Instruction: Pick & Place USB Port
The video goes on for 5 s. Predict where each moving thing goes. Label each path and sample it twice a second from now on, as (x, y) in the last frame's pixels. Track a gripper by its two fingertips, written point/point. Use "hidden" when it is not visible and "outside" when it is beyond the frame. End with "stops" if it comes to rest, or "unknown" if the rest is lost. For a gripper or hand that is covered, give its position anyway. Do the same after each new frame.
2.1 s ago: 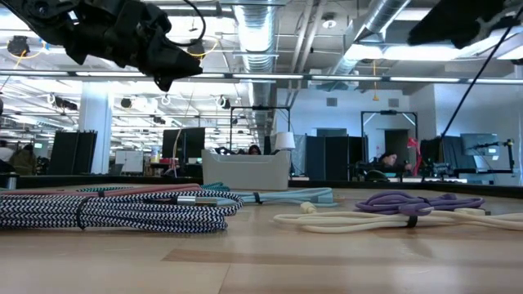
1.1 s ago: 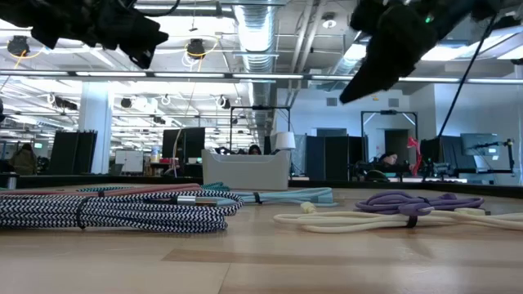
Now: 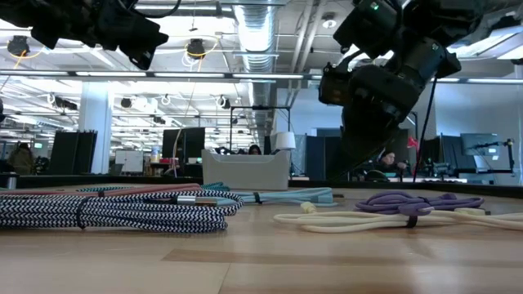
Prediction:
light blue cable bundle: (261, 197) (261, 197) (261, 197) (262, 195) (259, 171) (261, 122) (260, 85) (255, 96) (251, 108) (250, 123) (249, 138)
pink cable bundle: (101, 194) (101, 194) (101, 194) (102, 194) (113, 193) (146, 189) (174, 186) (176, 186) stops
robot's right gripper: (328, 175)/(328, 178) (321, 166)/(321, 170) (321, 183)/(321, 186) (320, 196)/(320, 196) (311, 141)/(311, 141) (309, 96)/(309, 96) (297, 68)/(297, 68) (282, 86)/(282, 86) (275, 95)/(275, 95) (261, 128)/(261, 128) (272, 135)/(272, 135)

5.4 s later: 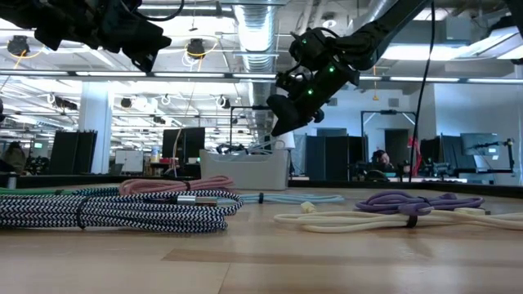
light blue cable bundle: (267, 199) (267, 199) (267, 199) (267, 199) (267, 199) (267, 199) (267, 199) (267, 199) (267, 199) (266, 196) (268, 138)
robot's right gripper: (273, 136)/(273, 136) (274, 137)/(274, 137) (267, 128)/(271, 128) (280, 65)/(281, 67) (299, 43)/(298, 47) (301, 100)/(298, 102) (335, 176)/(330, 175) (326, 182)/(322, 181) (325, 204)/(321, 203) (323, 200)/(322, 200) (312, 121)/(312, 121)

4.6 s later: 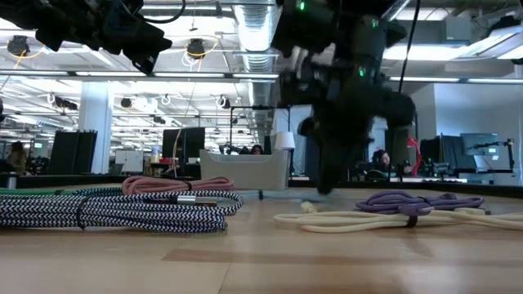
light blue cable bundle: (266, 195) (268, 124) (251, 98) (245, 103) (245, 135) (244, 150) (244, 151) hidden hidden hidden hidden
robot's right gripper: (322, 190)/(322, 190) (310, 106)/(310, 106) (281, 75)/(281, 75) (277, 90)/(277, 90) (271, 131)/(271, 131) (270, 137)/(270, 137) (271, 139)/(271, 139) (261, 125)/(263, 124) (273, 88)/(274, 88) (327, 99)/(326, 101) (351, 91)/(349, 92)

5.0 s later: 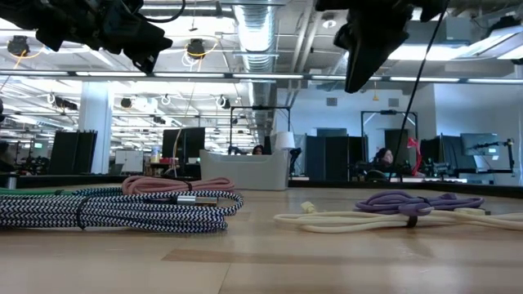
robot's left gripper: (170, 44)/(163, 35) (170, 44)/(163, 35) (173, 57)/(165, 45) (202, 64)/(197, 55) (205, 69)/(201, 61) (206, 64)/(202, 58) (206, 64)/(202, 58) (206, 64)/(202, 58) (215, 80)/(214, 73) (194, 134)/(196, 131) (215, 121)/(217, 118)
robot's right gripper: (351, 91)/(349, 92) (381, 108)/(380, 108) (395, 69)/(395, 69) (405, 16)/(405, 16) (424, 2)/(424, 2) (434, 1)/(434, 1) outside (407, 29)/(407, 29) (407, 39)/(407, 39) stops

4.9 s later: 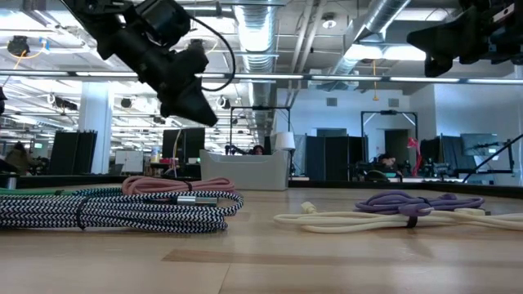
teal braided cable bundle: (150, 193) (150, 193) (150, 193) (151, 193) (152, 194) (154, 194) (160, 189) (197, 130) (227, 84) (234, 77) (236, 76)
pink cable bundle: (179, 186) (179, 186) (179, 186) (179, 186) (179, 188) (179, 190) (195, 197) stops
robot's left gripper: (214, 123)/(216, 120) (202, 133)/(204, 128) (196, 129)/(198, 120) (191, 140)/(193, 132) (171, 198)/(174, 189) (179, 198)/(182, 192) (190, 190)/(190, 190) (232, 96)/(232, 95) (240, 78)/(240, 77) (246, 68)/(246, 67) (247, 65)/(247, 64)
robot's right gripper: (407, 40)/(407, 40) (407, 41)/(407, 41) (404, 45)/(404, 45) (404, 48)/(404, 48) (404, 49)/(404, 49) (404, 49)/(404, 49) (404, 49)/(404, 49) (399, 55)/(399, 55) (390, 67)/(389, 69) (359, 72)/(358, 76) (311, 75)/(310, 79)

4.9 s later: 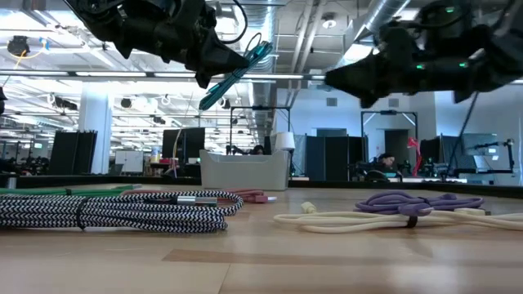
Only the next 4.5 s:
teal braided cable bundle: (236, 75) (233, 80) (231, 84) (230, 85) (230, 85) (230, 85) (234, 90) (241, 101) (297, 91) (331, 84)
robot's left gripper: (247, 65)/(247, 64) (246, 67)/(246, 67) (242, 78)/(242, 77) (242, 77)/(242, 77) (242, 77)/(242, 77) (242, 78)/(242, 77) (243, 79)/(242, 74) (237, 74)/(236, 66) (213, 72)/(212, 64) (210, 82)/(208, 75)
robot's right gripper: (324, 77)/(323, 81) (274, 66)/(274, 70) (260, 54)/(261, 59) (258, 62)/(258, 63) (258, 74)/(261, 80) (256, 68)/(257, 71) (257, 71)/(257, 71) (259, 79)/(259, 79) (301, 66)/(301, 66) (377, 42)/(377, 42)

